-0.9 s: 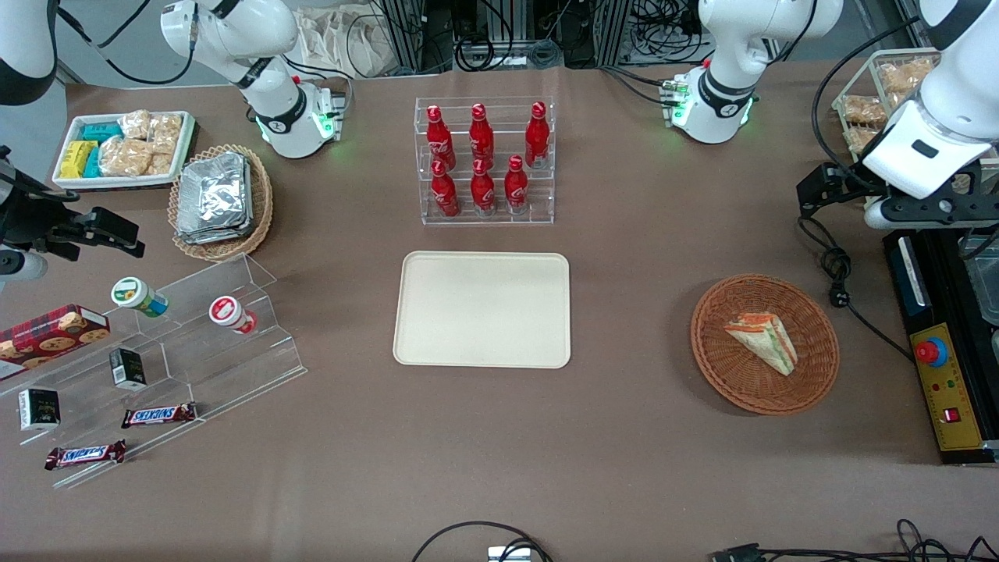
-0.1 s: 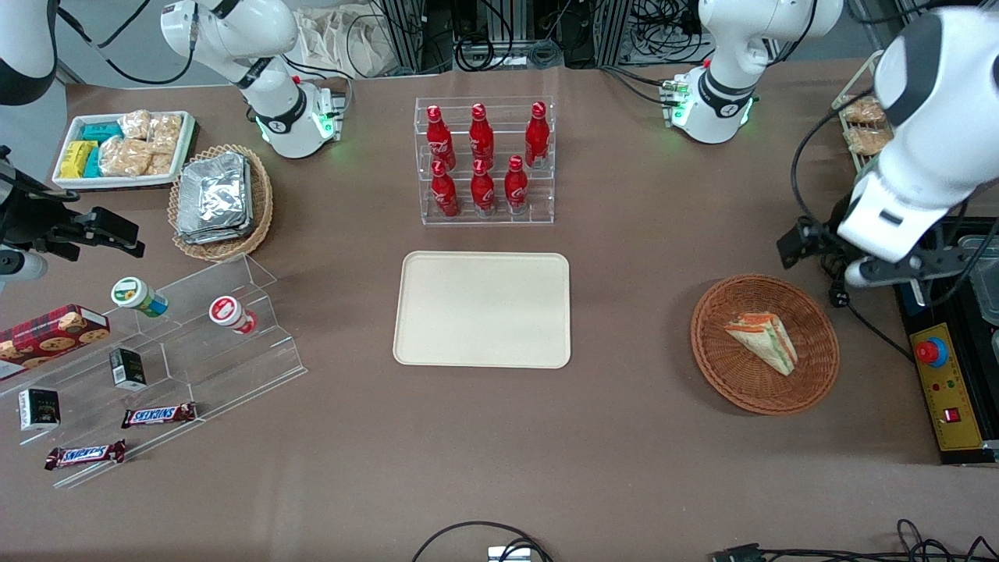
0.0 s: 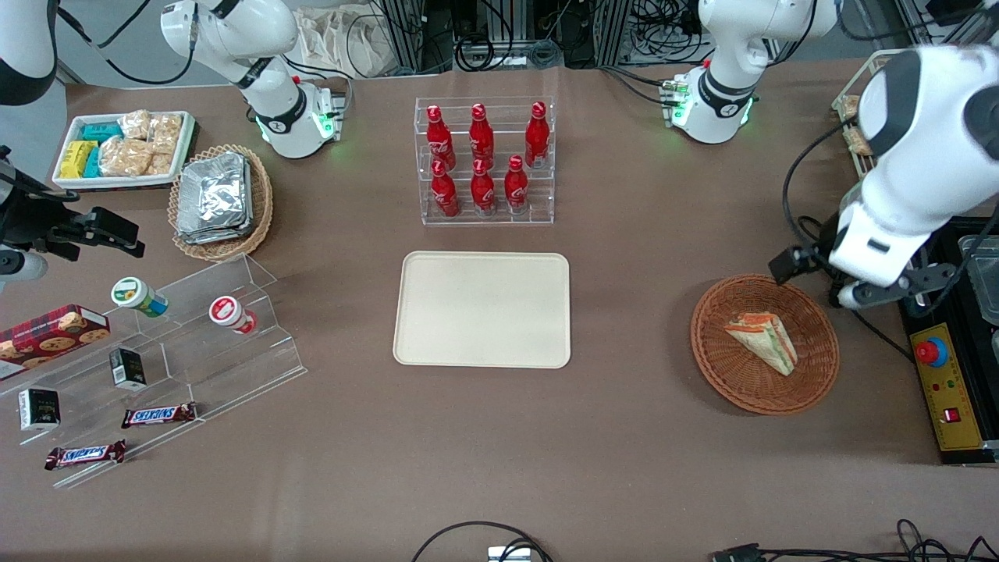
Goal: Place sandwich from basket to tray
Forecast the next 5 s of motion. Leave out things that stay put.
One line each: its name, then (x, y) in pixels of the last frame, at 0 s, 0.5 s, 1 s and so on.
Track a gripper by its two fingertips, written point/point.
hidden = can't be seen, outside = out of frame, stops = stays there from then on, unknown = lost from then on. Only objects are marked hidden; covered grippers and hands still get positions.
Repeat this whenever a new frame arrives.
wrapped triangular sandwich: (763, 339) (763, 339) (763, 339) (763, 339) (771, 340) (770, 327) (745, 312) (616, 299) (558, 320) (544, 323) (543, 322)
gripper: (780, 278)/(835, 265) (771, 334)/(810, 308) (759, 339)/(793, 313) (756, 337)/(778, 319) (767, 333)/(778, 327) (809, 320)/(819, 319) (752, 281)/(763, 283) (609, 255)/(619, 256) (541, 294)/(549, 294) (541, 304)/(548, 304) (540, 308)/(548, 308)

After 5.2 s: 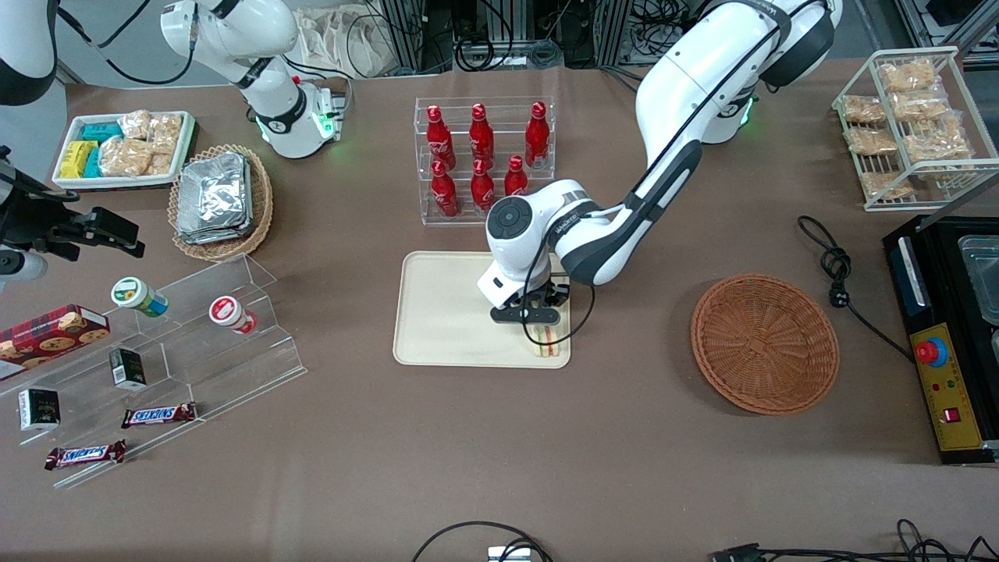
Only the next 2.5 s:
gripper: (533, 308)/(548, 308) (518, 311)/(562, 313) (627, 324)/(681, 326) (773, 276)/(836, 275) (796, 236)/(863, 235) (803, 238)/(868, 236)

